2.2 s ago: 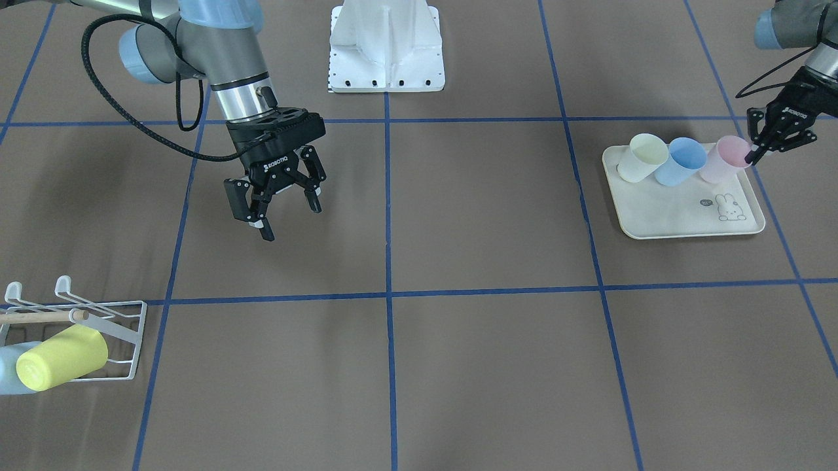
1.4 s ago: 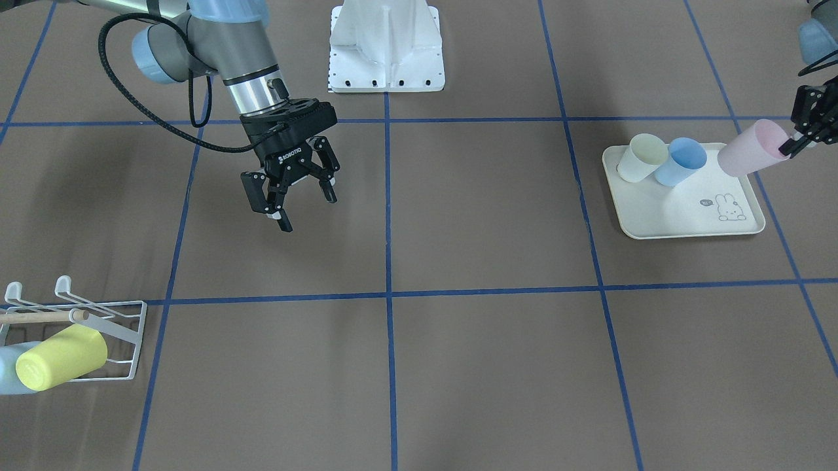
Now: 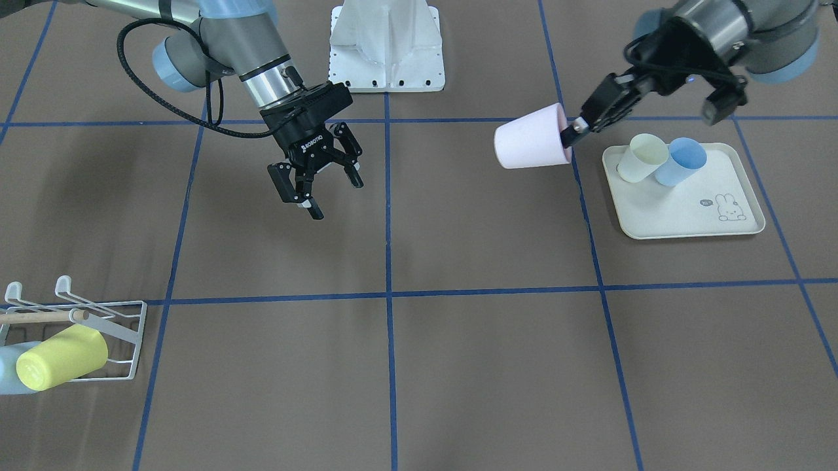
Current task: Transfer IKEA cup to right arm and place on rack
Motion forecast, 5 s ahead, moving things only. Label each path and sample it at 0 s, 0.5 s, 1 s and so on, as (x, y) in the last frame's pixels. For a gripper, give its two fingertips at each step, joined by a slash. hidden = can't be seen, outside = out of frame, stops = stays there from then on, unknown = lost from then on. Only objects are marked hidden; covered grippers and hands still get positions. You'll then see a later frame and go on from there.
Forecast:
pink cup: (533, 139) (461, 136) (441, 127) (428, 117) (419, 112) (416, 113) (413, 115) stops
robot's left gripper: (531, 145)/(530, 144) (475, 135)/(474, 134) (458, 122)/(457, 121) (454, 124)/(453, 123) (446, 120)/(445, 119) (443, 123)/(442, 123) (440, 125)/(439, 124) stops
robot's right gripper: (359, 185)/(323, 214) (383, 156)/(355, 187) (399, 129)/(375, 162) (403, 122)/(379, 156) (406, 118)/(382, 152) (407, 116)/(383, 150) (408, 115)/(384, 149) (409, 112)/(387, 146) stops

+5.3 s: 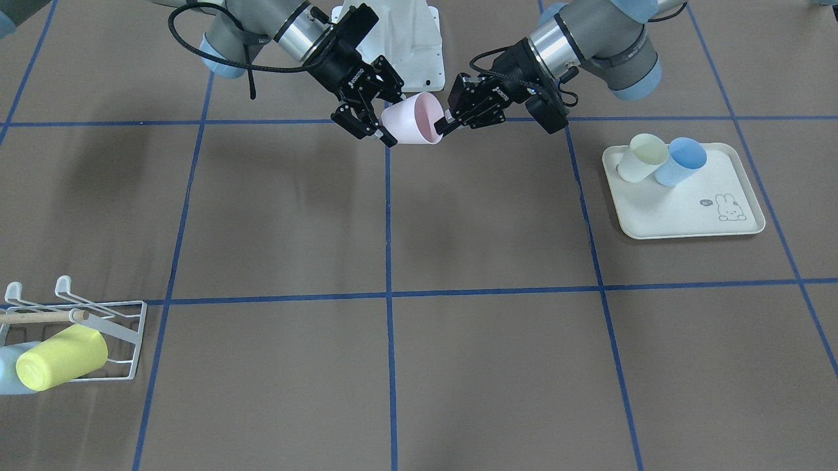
pink cup: (412, 120) (412, 120) (399, 143) (360, 171) (233, 210) (105, 249) (27, 272) (12, 276) (2, 279) (10, 282) (19, 286)
robot's left gripper: (439, 131)/(438, 130) (447, 133)/(431, 120) (484, 149)/(454, 125) (542, 172)/(509, 149) stops
robot's right gripper: (410, 117)/(393, 143) (410, 118)/(394, 143) (405, 127)/(387, 152) (351, 194)/(328, 215) (219, 258)/(196, 278) (54, 253)/(33, 278) outside outside outside outside outside

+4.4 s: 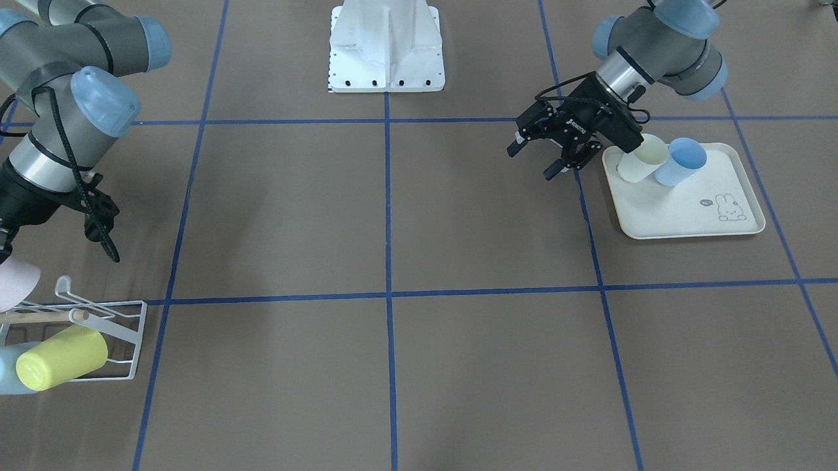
pink cup: (9, 281) (18, 285) (26, 289) stops
robot's left gripper: (545, 176)/(511, 154) (545, 176)/(511, 154) (544, 176)/(510, 154) (543, 177)/(510, 154) (552, 175)/(518, 152) (631, 175)/(593, 153) (714, 164)/(671, 147) (748, 163)/(702, 150) (742, 174)/(698, 162) (723, 175)/(683, 161) (701, 176)/(693, 173)
robot's right gripper: outside outside outside (6, 260)/(5, 297) (72, 258)/(60, 290) (189, 235)/(159, 258) (279, 208)/(239, 228) (336, 174)/(292, 197) (359, 161)/(315, 185) stops

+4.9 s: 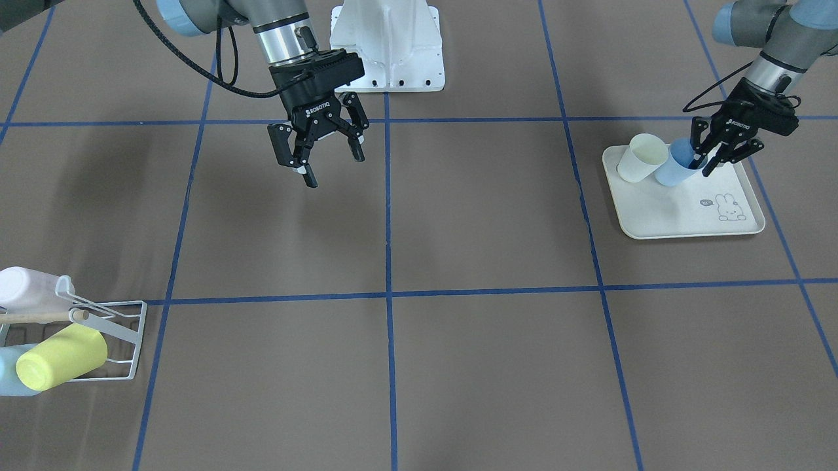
blue cup: (680, 161) (687, 169) (706, 167) (704, 160) (619, 139) (535, 118) (458, 102) (423, 111) (410, 119) (404, 128) (400, 131)
robot's left gripper: (705, 175)/(690, 170) (703, 178)/(701, 178) (755, 181)/(754, 181) (734, 162)/(732, 161) (640, 125)/(639, 124) (526, 116)/(525, 114) (464, 122)/(463, 121) (438, 127)/(437, 126) (422, 137)/(421, 135) (421, 147)/(420, 146) (417, 144)/(416, 143)
robot's right gripper: (357, 162)/(314, 186) (357, 165)/(315, 188) (359, 166)/(317, 189) (370, 172)/(329, 195) (388, 170)/(353, 197) (395, 138)/(367, 167) (394, 125)/(370, 156) (398, 120)/(374, 151) stops

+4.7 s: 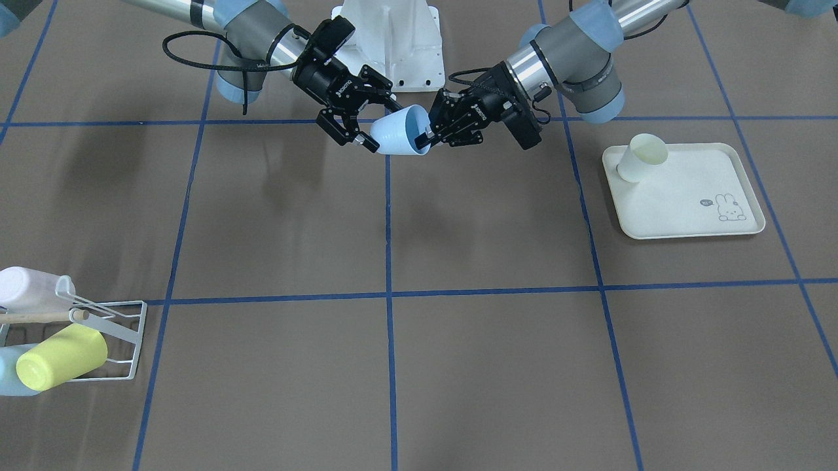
blue cup: (401, 132) (400, 130) (399, 128) (398, 126) (398, 124) (398, 123) (390, 140) (382, 156) (350, 199) (287, 262) (188, 264)
robot's left gripper: (419, 146)/(418, 145) (417, 143)/(416, 142) (417, 141)/(416, 140) (416, 140)/(415, 139) (417, 140)/(416, 139) (417, 140)/(414, 138) (433, 150)/(413, 130) (497, 164)/(470, 137) (539, 157)/(511, 129) stops
robot's right gripper: (402, 116)/(378, 148) (402, 117)/(378, 148) (402, 117)/(378, 149) (402, 118)/(378, 149) (402, 121)/(381, 148) (402, 125)/(384, 147) (400, 126)/(383, 149) (393, 140)/(374, 161) (356, 202)/(333, 220) (262, 263)/(236, 278) (141, 249)/(118, 263)

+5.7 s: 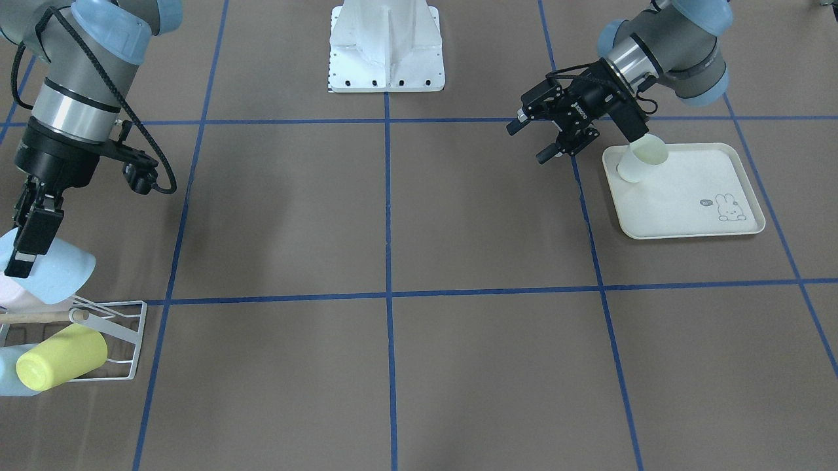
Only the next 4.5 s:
blue cup: (48, 267) (40, 273) (31, 279) (34, 278) (41, 276) (48, 274) (52, 275) (55, 277) (64, 282) (79, 289)
robot's right gripper: (18, 252)/(19, 275) outside outside (4, 261)/(9, 286) (17, 259)/(22, 284) (22, 261)/(28, 286) (24, 262)/(31, 288) (27, 263)/(33, 289) (32, 265)/(38, 291) (34, 265)/(40, 292)

